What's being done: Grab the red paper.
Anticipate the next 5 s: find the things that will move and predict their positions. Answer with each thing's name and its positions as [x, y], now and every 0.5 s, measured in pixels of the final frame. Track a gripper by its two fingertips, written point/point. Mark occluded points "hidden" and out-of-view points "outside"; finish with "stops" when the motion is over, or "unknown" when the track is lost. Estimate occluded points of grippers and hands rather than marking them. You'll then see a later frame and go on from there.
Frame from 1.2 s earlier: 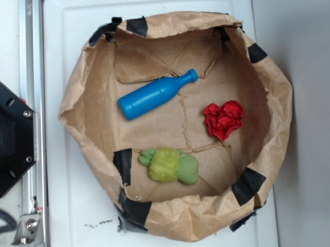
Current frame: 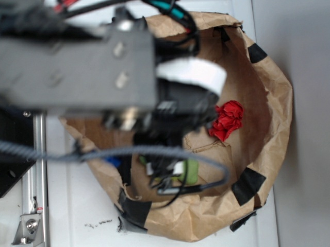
crumpled red paper: [223, 120] hidden [223, 120] hidden [233, 120] [231, 119] [231, 119] [231, 119] [230, 119] [231, 117] [235, 111]
black robot gripper: [165, 165]/[168, 95] [219, 147]/[222, 81] [223, 162]/[226, 98] [213, 143]/[217, 91] [200, 140]/[205, 99] [186, 143]/[192, 95] [186, 140]/[192, 82] [198, 149]/[203, 87] [208, 154]/[213, 91] [215, 150]/[221, 92] [222, 141]/[227, 88]

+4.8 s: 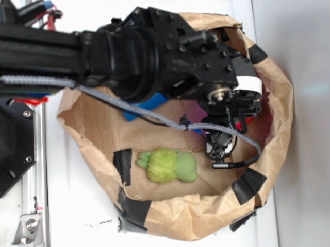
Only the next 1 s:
crumpled red paper: [234, 113] [237, 109] [240, 105]
black robot gripper: [220, 144]/[225, 89] [225, 137]/[230, 88] [230, 130]/[235, 87]

